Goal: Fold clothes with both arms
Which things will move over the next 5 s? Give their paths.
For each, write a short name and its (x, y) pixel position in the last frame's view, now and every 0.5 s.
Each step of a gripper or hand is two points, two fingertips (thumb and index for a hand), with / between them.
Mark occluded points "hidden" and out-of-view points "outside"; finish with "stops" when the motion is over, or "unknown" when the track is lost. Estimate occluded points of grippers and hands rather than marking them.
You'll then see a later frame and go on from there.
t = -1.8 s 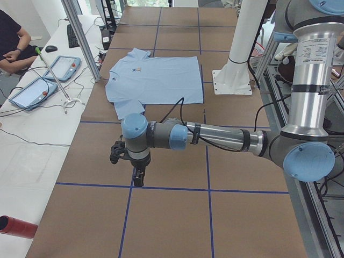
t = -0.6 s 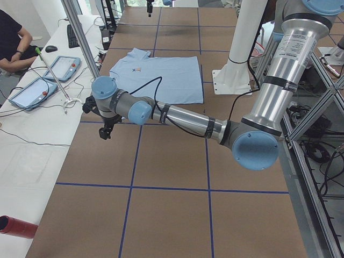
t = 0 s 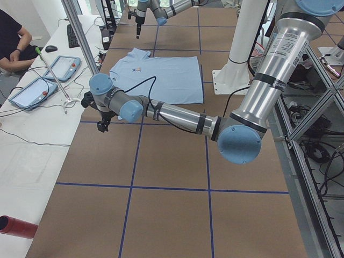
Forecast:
robot's left gripper: (107, 130)/(117, 116) (105, 133)/(114, 119) (105, 133)/(114, 118) (104, 133)/(114, 118) (104, 133)/(114, 119) (104, 133)/(114, 119) (103, 133)/(113, 118) (101, 133)/(110, 118) (100, 130)/(110, 116) (105, 116)/(112, 105) (118, 111)/(120, 101)
robot's right gripper: (138, 39)/(138, 34) (135, 48)/(135, 43) (136, 51)/(136, 46) (136, 51)/(136, 48) (135, 51)/(135, 50) (134, 51)/(134, 51) (135, 60)/(135, 59) (132, 68)/(132, 67) (128, 66)/(128, 64) (126, 57)/(130, 52) (136, 49)/(139, 42)

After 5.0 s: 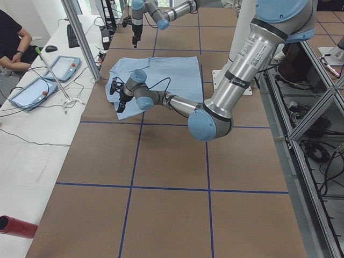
robot's left gripper: (118, 112)/(120, 101) (119, 122)/(120, 112) (118, 124)/(119, 113) (117, 123)/(119, 113) (117, 122)/(119, 113) (118, 122)/(119, 113) (118, 122)/(119, 114) (118, 120)/(119, 116) (118, 115)/(118, 115) (121, 104)/(121, 104) (128, 79)/(128, 79)

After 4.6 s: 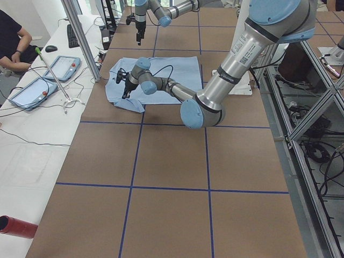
hand on the left: (26, 64)/(31, 66) (26, 64)/(31, 66) (26, 64)/(31, 66) (26, 64)/(31, 66) (26, 64)/(31, 66) (26, 64)/(30, 66) (26, 64)/(30, 66) (23, 63)/(27, 65) (13, 61)/(17, 63) (13, 61)/(18, 63) (20, 62)/(25, 64)
hand on the right: (12, 58)/(13, 62) (12, 58)/(14, 62) (12, 58)/(14, 62) (11, 57)/(13, 62) (9, 56)/(12, 61) (15, 58)/(17, 63) (23, 60)/(23, 65) (24, 61)/(24, 66) (10, 59)/(10, 65) (12, 56)/(13, 63) (24, 54)/(26, 59)
robot's left gripper: (123, 98)/(123, 98) (128, 77)/(128, 77) (124, 76)/(124, 75) (126, 77)/(127, 70) (141, 84)/(144, 73) (159, 90)/(162, 79) (165, 90)/(169, 79) stops
robot's right gripper: (140, 46)/(143, 40) (141, 47)/(143, 41) (141, 47)/(144, 41) (142, 48)/(145, 42) (156, 46)/(159, 41) (179, 46)/(181, 42) (194, 53)/(195, 48) (198, 59)/(199, 54) (195, 62)/(196, 55) stops

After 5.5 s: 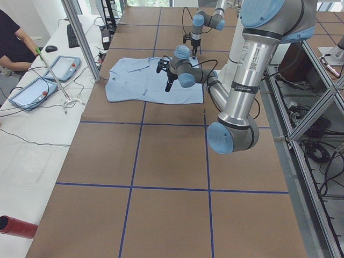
hand on the left: (26, 63)/(31, 65) (27, 63)/(32, 64) (28, 62)/(32, 63) (28, 62)/(33, 62) (28, 61)/(33, 61) (28, 62)/(33, 63) (28, 62)/(33, 62) (28, 62)/(33, 62) (28, 62)/(33, 62) (30, 60)/(34, 60) (31, 58)/(36, 56)
hand on the right: (36, 52)/(39, 56) (37, 51)/(40, 54) (39, 49)/(42, 52) (39, 48)/(42, 51) (38, 49)/(41, 52) (18, 56)/(20, 63) (23, 56)/(25, 62) (36, 53)/(38, 57) (36, 52)/(39, 55) (39, 49)/(42, 52) (41, 47)/(43, 50)
robot's left gripper: (166, 91)/(170, 80) (167, 92)/(171, 81) (187, 100)/(187, 89) (201, 104)/(198, 94) (203, 105)/(201, 96) (201, 105)/(199, 96) (201, 106)/(198, 97) (200, 105)/(199, 100) (200, 102)/(199, 102) (200, 98)/(200, 97) (203, 90)/(203, 90)
robot's right gripper: (194, 59)/(194, 59) (194, 59)/(194, 59) (192, 57)/(192, 57) (191, 57)/(192, 57) (191, 57)/(191, 57) (191, 57)/(191, 57) (191, 57)/(191, 57) (190, 56)/(190, 56) (190, 56)/(190, 56) (191, 55)/(191, 55) (197, 49)/(197, 49)

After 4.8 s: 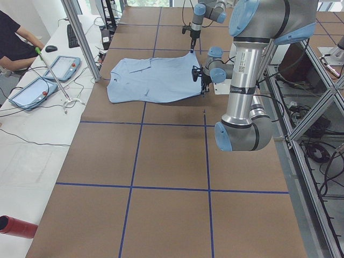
light blue t-shirt: (156, 80) (160, 79) (163, 79) (166, 79) (161, 78) (158, 78) (155, 79) (152, 79) stops
hand on the left: (31, 59)/(35, 58) (32, 56)/(37, 55) (34, 52)/(38, 51) (35, 49)/(40, 48) (35, 53)/(38, 51) (33, 56)/(37, 55) (31, 58)/(36, 57) (30, 61)/(34, 60) stops
robot's left gripper: (202, 94)/(202, 94) (206, 87)/(206, 87) (216, 83)/(216, 83) (203, 79)/(203, 78) (182, 79)/(182, 78) (160, 79)/(160, 79) (138, 86)/(138, 85) (131, 88)/(131, 88) (128, 88)/(128, 87) (128, 88)/(128, 87) (129, 88)/(130, 79)
robot's right gripper: (192, 53)/(192, 53) (205, 48)/(205, 48) (212, 44)/(212, 44) (199, 43)/(199, 43) (181, 42)/(181, 42) (164, 40)/(164, 40) (151, 42)/(151, 42) (143, 46)/(144, 46) (140, 48)/(141, 47) (139, 48)/(141, 47) (138, 48)/(143, 46)

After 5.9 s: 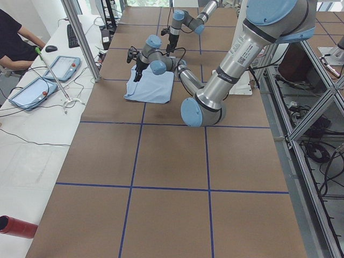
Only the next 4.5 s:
light blue t-shirt: (151, 80) (151, 80) (157, 78) (167, 74) (177, 70) (185, 68) (191, 68) stops
robot's left gripper: (135, 82)/(136, 71) (136, 84)/(137, 74) (137, 85)/(138, 74) (137, 85)/(139, 75) (137, 86)/(139, 76) (137, 86)/(139, 76) (147, 85)/(149, 74) (175, 90)/(173, 80) (189, 92)/(186, 83) (188, 92)/(183, 85)
robot's right gripper: (168, 57)/(172, 53) (171, 60)/(174, 56) (173, 60)/(173, 59) (183, 57)/(183, 57) (211, 55)/(211, 55) (227, 58)/(227, 56) (210, 57)/(210, 53) (189, 49)/(192, 48) (186, 49)/(189, 48) (185, 50)/(188, 49)

